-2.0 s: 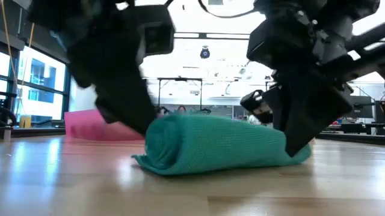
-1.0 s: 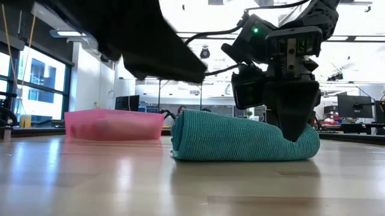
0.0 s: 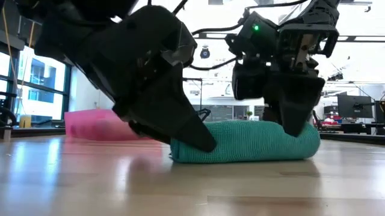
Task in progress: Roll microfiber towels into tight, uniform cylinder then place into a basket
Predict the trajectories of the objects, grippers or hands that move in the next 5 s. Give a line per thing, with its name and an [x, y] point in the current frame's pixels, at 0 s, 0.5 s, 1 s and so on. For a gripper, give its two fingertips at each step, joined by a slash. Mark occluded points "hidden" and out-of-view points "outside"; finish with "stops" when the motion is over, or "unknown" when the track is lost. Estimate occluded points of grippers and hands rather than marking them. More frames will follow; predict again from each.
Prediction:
teal microfiber towel: [244, 142] [237, 139] [237, 140] [235, 142] [233, 142] [231, 139] [235, 139] [238, 139] [236, 138] [234, 136] [183, 76]
robot's left gripper: [204, 144]/[211, 139] [190, 158]/[193, 156] [191, 158]/[194, 156] [191, 157]/[194, 156] [194, 149]/[197, 146] [184, 105]/[176, 104] [204, 73]/[203, 68] [226, 115]/[232, 116] [223, 144]/[229, 146] [227, 142]/[228, 141] [181, 70]/[182, 69]
robot's right gripper: [290, 140]/[288, 145] [264, 71]/[251, 79] [290, 94]/[270, 93] [287, 148]/[261, 138] [283, 166]/[269, 160] [289, 166]/[287, 166] [282, 153]/[281, 154] [286, 150]/[285, 152] [286, 147]/[283, 152] [293, 96]/[281, 108] [304, 49]/[289, 60]

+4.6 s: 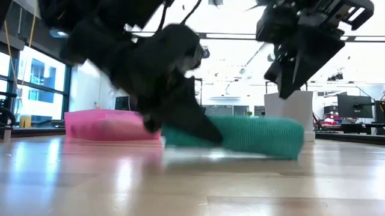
teal microfiber towel: [233, 136] [172, 79] [119, 97] [110, 114] [104, 121] [102, 121] stops
robot's left gripper: [223, 132]/[225, 131] [165, 66]/[166, 66] [115, 89]/[116, 90] [108, 107]/[110, 108] [102, 115]/[104, 116] [102, 113]/[111, 116] [127, 87]/[136, 87] [144, 43]/[151, 38] [130, 1]/outside outside [123, 33]/[127, 19]
robot's right gripper: [295, 88]/[283, 99] [302, 45]/[288, 56] [296, 44]/[285, 53] [296, 44]/[284, 53] [296, 44]/[284, 53] [296, 43]/[285, 53] [301, 50]/[288, 58] [303, 75]/[292, 82] [304, 75]/[296, 82] [306, 75]/[298, 81] [311, 90]/[303, 95]

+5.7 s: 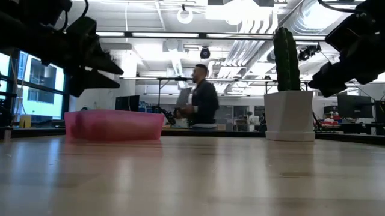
robot's left gripper: [122, 77]/[125, 64] [116, 92]/[118, 80] [113, 98]/[117, 87] [115, 90]/[117, 78] [114, 50]/[114, 34] [104, 33]/[103, 18] [101, 35]/[102, 21] stops
robot's right gripper: [322, 75]/[309, 84] [324, 80]/[311, 88] [324, 80]/[311, 88] [328, 68]/[314, 77] [332, 37]/[317, 49] [311, 54]/[303, 63] [295, 73]/[296, 79] [295, 76]/[298, 81] stops

